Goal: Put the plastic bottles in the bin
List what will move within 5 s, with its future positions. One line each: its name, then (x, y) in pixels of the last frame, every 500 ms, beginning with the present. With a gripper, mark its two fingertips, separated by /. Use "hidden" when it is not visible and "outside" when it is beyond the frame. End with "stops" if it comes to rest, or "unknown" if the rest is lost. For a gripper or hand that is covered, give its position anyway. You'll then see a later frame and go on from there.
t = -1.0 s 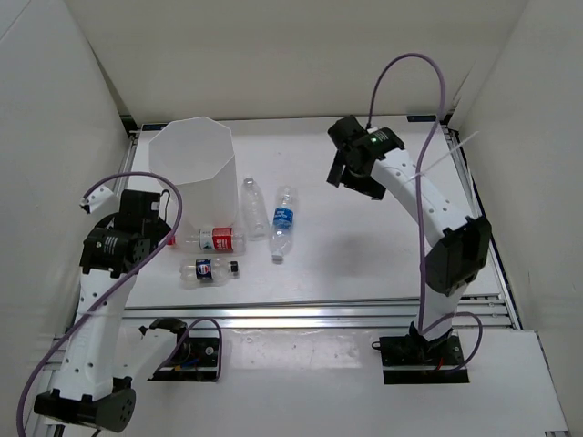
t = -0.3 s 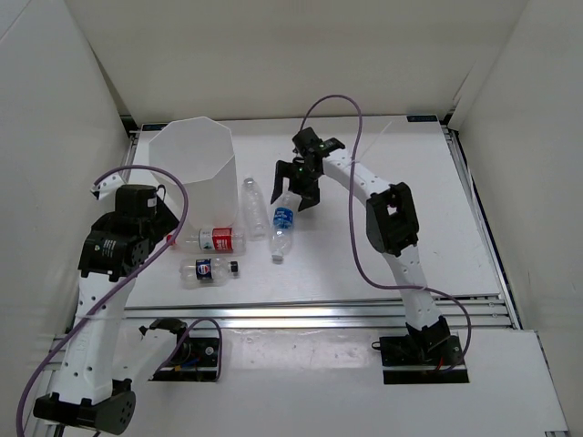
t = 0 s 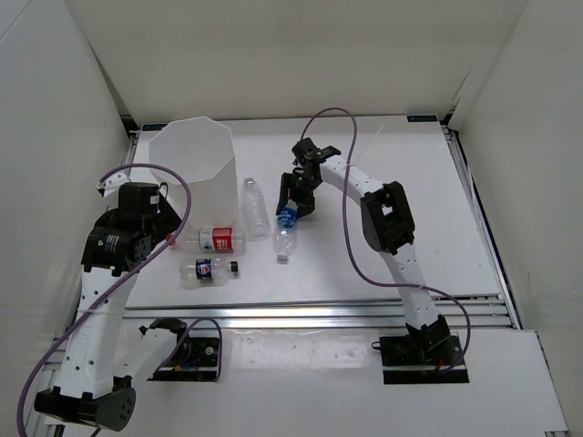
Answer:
blue-label water bottle: (286, 225) (282, 99) (205, 145) (199, 179) hidden hidden hidden hidden hidden hidden hidden
clear unlabelled bottle: (255, 208) (255, 208) (255, 208) (255, 208) (255, 208) (256, 209) (262, 207) (245, 62) (196, 160) stops
robot's left gripper: (136, 241)/(169, 219) (142, 253)/(171, 229) (152, 263)/(183, 243) (157, 269)/(185, 246) (166, 276)/(192, 252) (168, 275)/(193, 249) (170, 276)/(195, 249) (179, 272)/(198, 243) (184, 271)/(204, 242) (199, 282)/(204, 250) (201, 286)/(204, 262)
robot's right gripper: (278, 214)/(294, 218) (274, 86)/(287, 92) (197, 114)/(221, 113) (311, 54)/(331, 66) (279, 182)/(295, 197) (252, 197)/(268, 211) (262, 209)/(268, 214) (235, 72)/(241, 73) (203, 141)/(228, 132) (304, 47)/(338, 32) (296, 126)/(329, 115)

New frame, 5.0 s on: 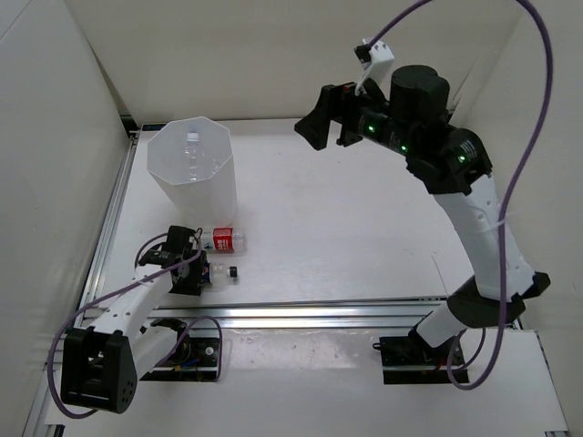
small Pepsi bottle with black cap: (208, 273) (186, 218) (176, 145) (202, 175) (202, 175) (202, 175) (202, 175) hidden hidden hidden hidden
red-label bottle with red cap: (208, 239) (208, 239) (208, 239) (208, 239) (208, 239) (208, 239) (208, 239) (202, 215) (194, 181) (187, 147) (205, 148)
robot's left gripper: (201, 286)/(204, 262) (177, 227)/(177, 205) (153, 147)/(173, 115) (162, 241)/(162, 210) (190, 264)/(185, 238) (191, 255)/(190, 229) (197, 250)/(198, 228) (190, 233)/(190, 219) (130, 137)/(140, 122) (122, 156)/(150, 132) (135, 247)/(159, 220)
robot's right gripper: (297, 126)/(329, 115) (314, 131)/(347, 118) (310, 135)/(343, 123) (316, 144)/(350, 131) (310, 150)/(342, 135) (309, 161)/(339, 144) (309, 165)/(339, 147) (303, 166)/(332, 149) (291, 160)/(320, 144) (323, 135)/(361, 130) (362, 144)/(398, 153)

